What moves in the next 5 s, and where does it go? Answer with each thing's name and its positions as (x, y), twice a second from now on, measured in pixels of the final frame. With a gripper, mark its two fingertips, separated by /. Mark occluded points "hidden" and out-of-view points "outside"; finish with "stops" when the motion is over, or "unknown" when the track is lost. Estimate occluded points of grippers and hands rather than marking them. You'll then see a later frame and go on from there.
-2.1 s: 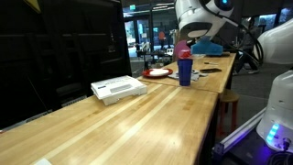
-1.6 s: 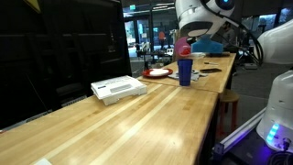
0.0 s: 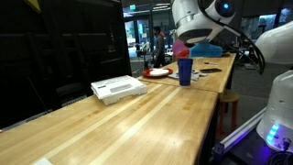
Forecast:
gripper: (191, 49)/(190, 49) (192, 49)/(192, 49) (195, 45)/(195, 45) (197, 44)/(197, 44) (197, 45)/(196, 45) (196, 47)/(195, 47) (196, 47)/(195, 47) (196, 47)/(195, 47) (196, 47)/(195, 47) (198, 47)/(197, 47) (203, 48)/(203, 48)

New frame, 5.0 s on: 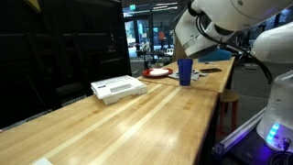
gripper: (203, 48)/(203, 48) (201, 47)/(201, 47) (197, 45)/(196, 45) stops

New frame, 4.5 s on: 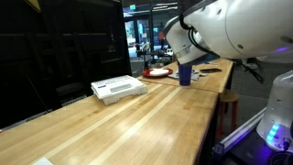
pink plastic bowl: hidden hidden hidden hidden hidden hidden hidden hidden hidden (184, 41) (176, 44)
gripper: (194, 45)/(193, 45) (195, 44)/(194, 45) (196, 44)/(195, 45) (196, 45)/(196, 45) (197, 44)/(197, 45) (197, 44)/(197, 45) (195, 43)/(195, 43) (194, 43)/(193, 43) (193, 45)/(193, 45) (192, 47)/(192, 47) (184, 51)/(183, 50)

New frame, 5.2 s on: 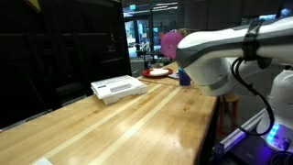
pink plastic bowl: (173, 45) (167, 51) (161, 57) (156, 62) (153, 69) (155, 75) (160, 77) (161, 77) (157, 76) (153, 80) (150, 86)
gripper: (180, 53)/(179, 53) (169, 61)/(169, 61) (168, 69)/(168, 69) (165, 74)/(164, 74) (162, 80)/(162, 80) (165, 85)/(165, 85) (172, 85)/(171, 85) (173, 86)/(173, 86) (169, 84)/(169, 83) (165, 83)/(165, 83) (162, 90)/(161, 90)

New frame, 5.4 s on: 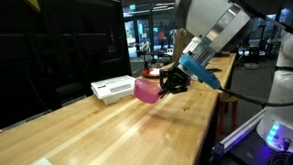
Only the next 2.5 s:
pink plastic bowl: (147, 91) (146, 99) (142, 106) stops
gripper: (159, 98)/(158, 98) (159, 104)/(158, 103) (163, 107)/(153, 101) (170, 106)/(153, 95) (171, 108)/(154, 96) (171, 109)/(154, 97)

